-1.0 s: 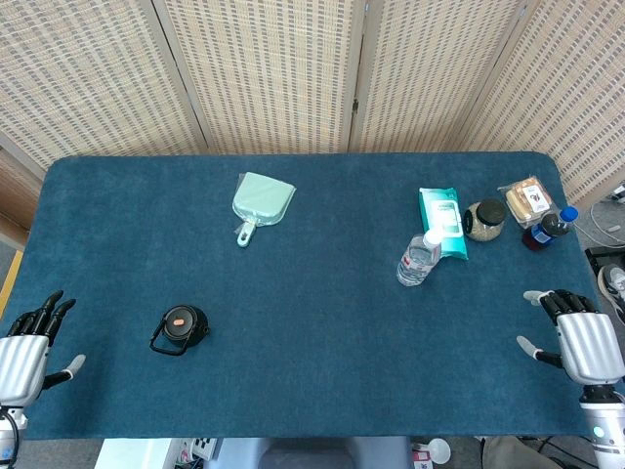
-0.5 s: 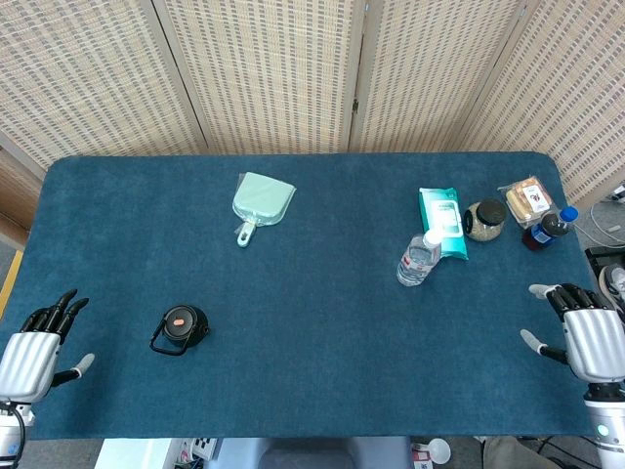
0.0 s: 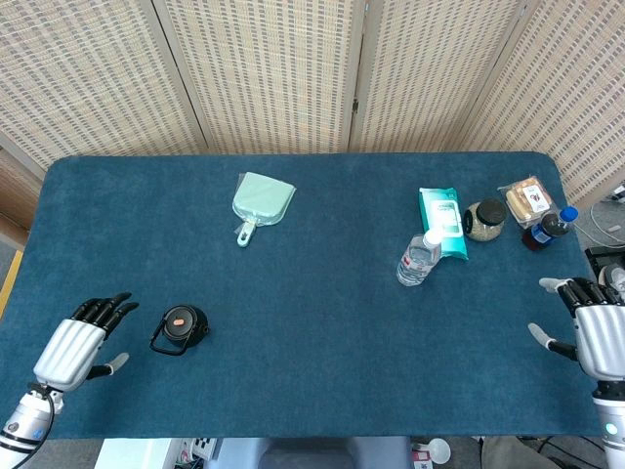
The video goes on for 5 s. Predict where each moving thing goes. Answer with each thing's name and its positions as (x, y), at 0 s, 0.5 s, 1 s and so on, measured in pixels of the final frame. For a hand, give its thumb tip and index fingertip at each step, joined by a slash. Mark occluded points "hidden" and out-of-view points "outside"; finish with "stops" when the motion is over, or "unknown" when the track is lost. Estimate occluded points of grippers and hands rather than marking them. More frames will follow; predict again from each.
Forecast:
small black teapot with handle: (182, 328) (182, 328) (183, 326) (184, 319) (185, 310) stops
left robot hand: (127, 355)/(138, 305) (157, 360)/(176, 315) (170, 355)/(189, 314) (171, 346)/(188, 306) (167, 338)/(183, 299) (171, 343)/(182, 308) (175, 344)/(182, 312) (177, 345)/(182, 311) (174, 344)/(180, 311) stops
right robot hand: (530, 325)/(540, 281) (535, 322)/(547, 278) (542, 326)/(554, 282) (546, 328)/(560, 284) (548, 328)/(562, 285) (549, 330)/(563, 286) (554, 332)/(568, 288) (555, 332)/(570, 288) (557, 329)/(573, 285) (562, 325)/(578, 281) (563, 327)/(580, 283)

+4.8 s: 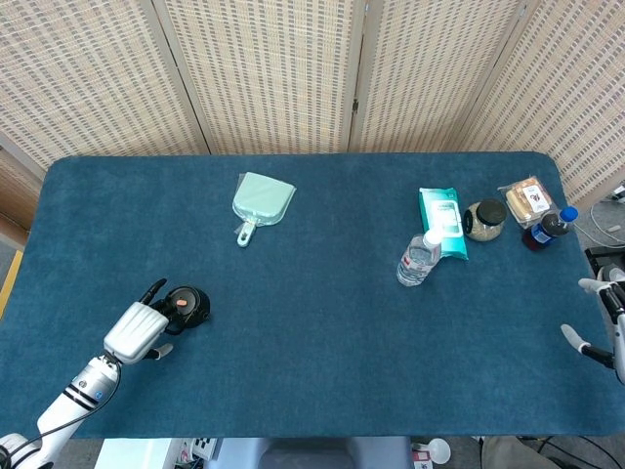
small black teapot with handle: (186, 309) (185, 310) (183, 314) (183, 314) (183, 314) (184, 318) (185, 327) (171, 333) (160, 328) (153, 323) (151, 322)
left robot hand: (172, 346)/(177, 312) (173, 348)/(176, 315) (175, 353)/(177, 320) (174, 355)/(177, 322) (175, 358)/(178, 325) (179, 361)/(180, 330) (196, 357)/(181, 329) (188, 342)/(165, 321) (172, 325)/(151, 314) (160, 315)/(142, 309) (157, 314)/(142, 309)

